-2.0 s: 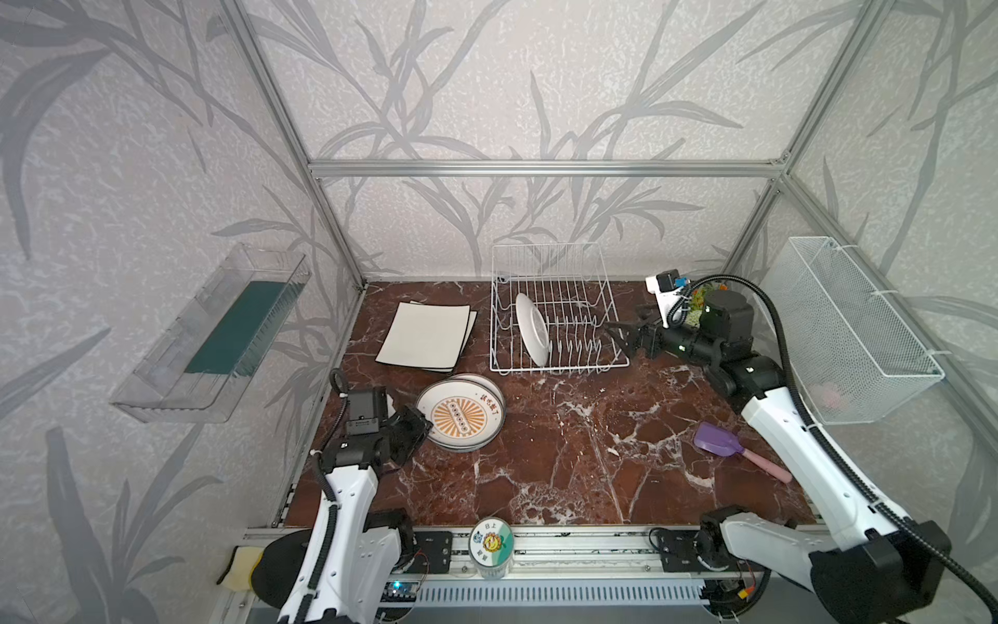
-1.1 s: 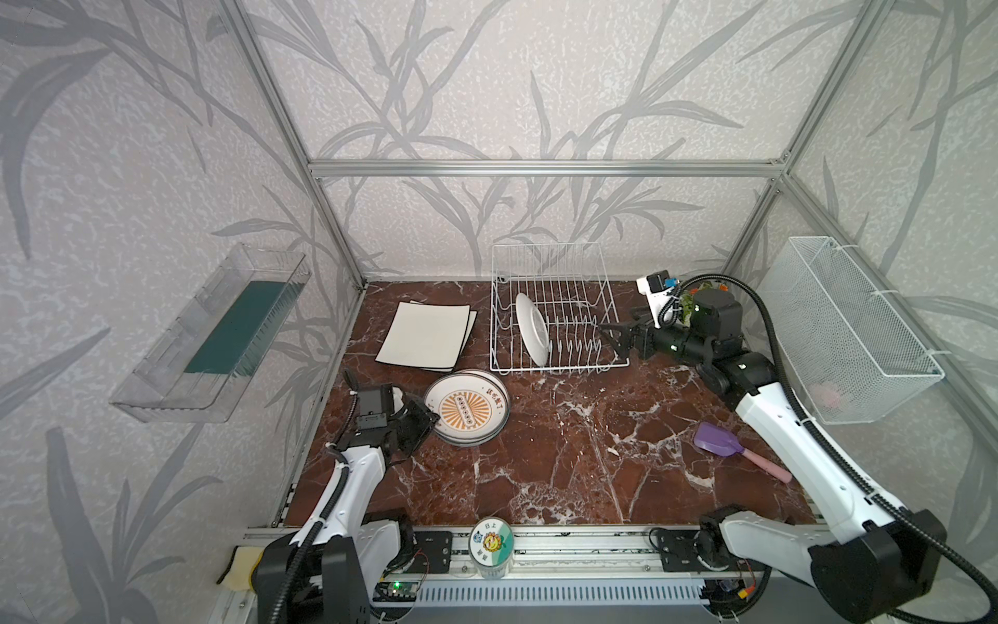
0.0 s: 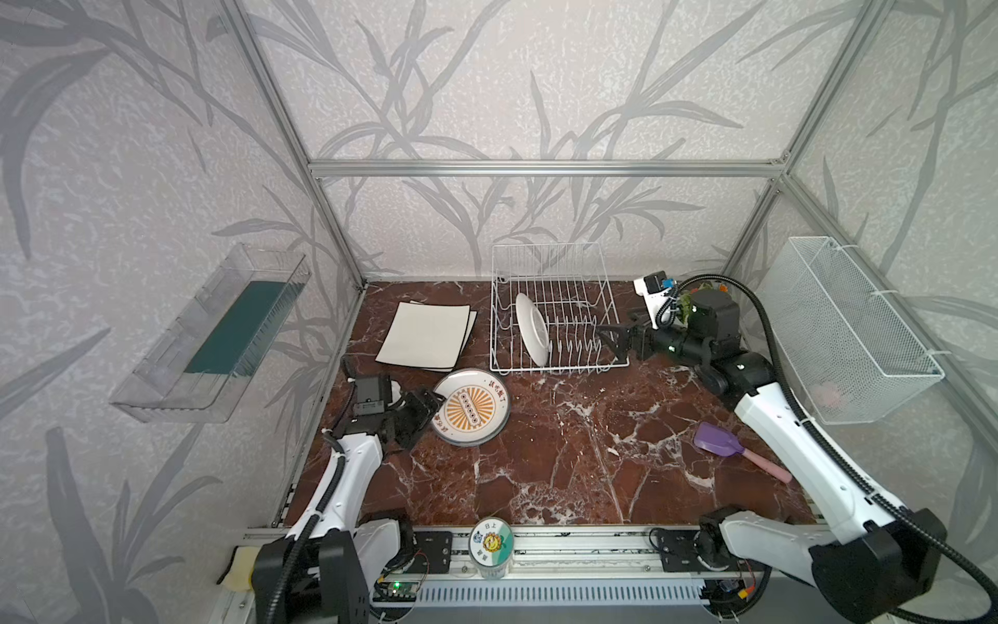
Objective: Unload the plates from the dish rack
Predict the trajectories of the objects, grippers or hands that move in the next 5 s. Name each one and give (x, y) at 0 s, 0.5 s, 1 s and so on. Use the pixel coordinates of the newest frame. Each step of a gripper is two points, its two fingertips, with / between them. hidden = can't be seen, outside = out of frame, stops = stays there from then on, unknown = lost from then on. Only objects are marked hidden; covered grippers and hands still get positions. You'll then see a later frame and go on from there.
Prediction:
white plate with red characters: (532, 329) (532, 329) (532, 329) (533, 329) (536, 328) (538, 326) (535, 315) (525, 289) (524, 270) (535, 270) (547, 290)
robot's left gripper: (426, 426)/(444, 400) (423, 347)/(449, 327) (484, 329)/(510, 317) (523, 323)/(537, 318) (529, 322)/(531, 321) (537, 316)/(538, 315) (535, 307)/(536, 307) (524, 286)/(525, 285) (522, 274)/(523, 274) (532, 307)/(533, 308) (541, 321)/(542, 322)
robot's right gripper: (597, 329)/(625, 313) (596, 331)/(624, 317) (592, 333)/(620, 320) (594, 332)/(625, 319) (596, 333)/(627, 320) (597, 334)/(629, 321) (600, 333)/(632, 321) (604, 332)/(638, 324) (623, 314)/(654, 319) (618, 289)/(643, 302) (596, 282)/(617, 298)

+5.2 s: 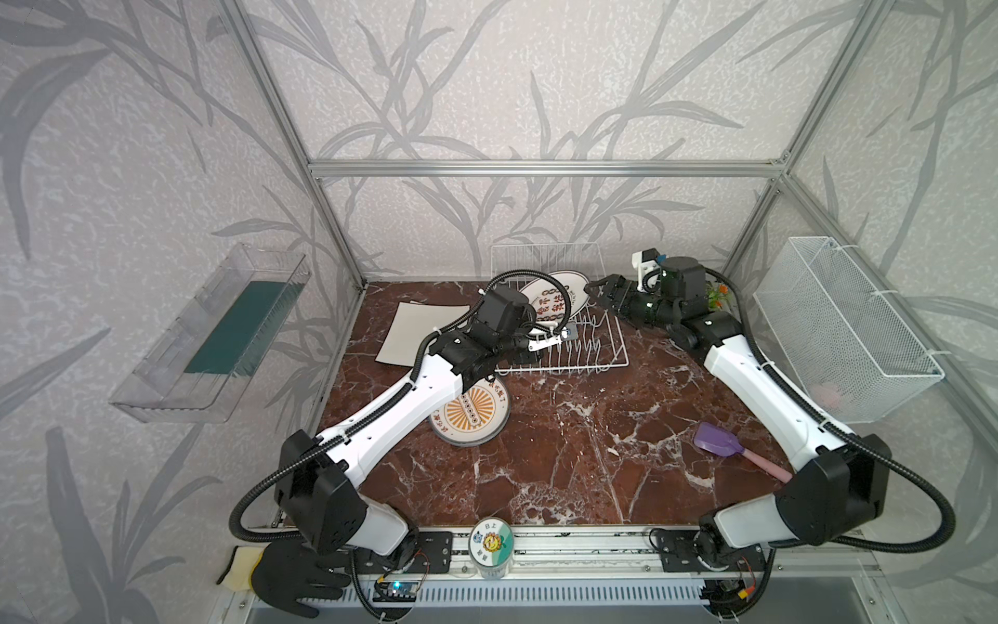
white plate with red characters: (552, 298) (557, 306) (556, 307) (564, 307) (579, 306) (577, 305) (573, 303) (571, 303) (554, 308) (511, 337) (463, 389)
robot's left gripper: (544, 329)/(544, 331) (547, 335)/(547, 337) (549, 336)/(549, 338) (549, 321)/(552, 345) (505, 284)/(535, 308) (531, 300)/(546, 305) (541, 306)/(546, 307) (541, 304)/(541, 304) (533, 300)/(533, 299) (469, 336)/(470, 335) (435, 408)/(436, 407)
robot's right gripper: (586, 287)/(607, 303) (580, 297)/(594, 308) (584, 303)/(588, 307) (587, 308)/(589, 310) (613, 300)/(615, 301) (609, 300)/(611, 301) (605, 297)/(607, 298) (603, 294)/(606, 295) (599, 302)/(623, 298) (610, 318)/(639, 302) (604, 337)/(631, 315)

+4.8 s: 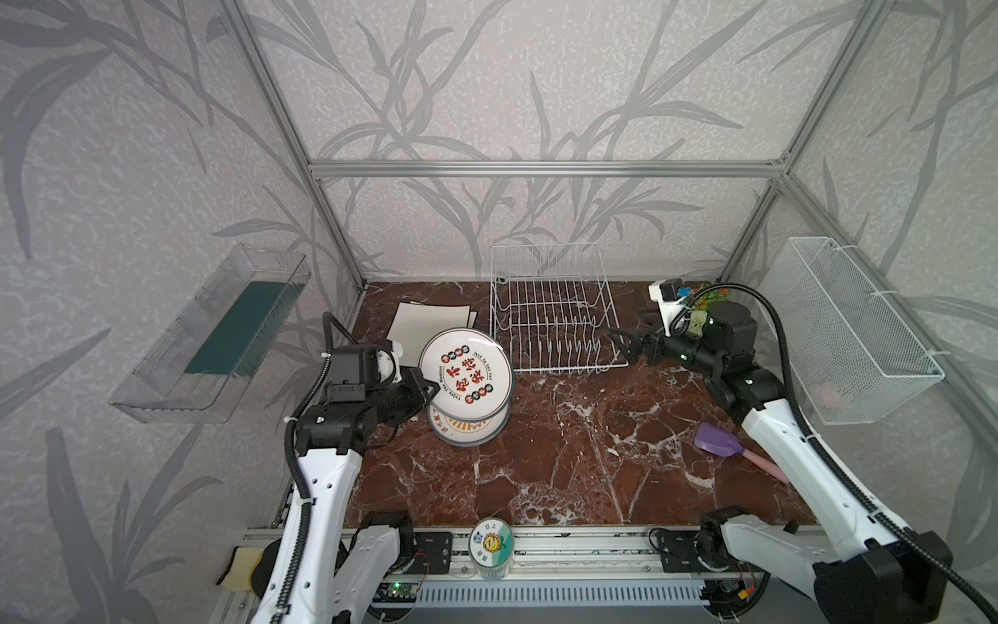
white plate with red characters: (465, 374) (462, 410) (467, 407) (472, 404) stops
robot's left gripper: (438, 387)/(439, 386) (437, 425)/(438, 424) (442, 417)/(443, 416) (444, 422)/(451, 412) (422, 425)/(448, 395) (355, 393)/(397, 372) (353, 385)/(392, 365) (378, 380)/(418, 368) stops
robot's right gripper: (607, 331)/(635, 312) (603, 338)/(630, 315) (599, 339)/(627, 317) (600, 338)/(630, 316) (602, 334)/(634, 315) (652, 333)/(693, 333) (673, 368)/(712, 380) (663, 373)/(703, 378) (652, 368)/(691, 368) (643, 358)/(680, 356) (641, 363)/(679, 359)

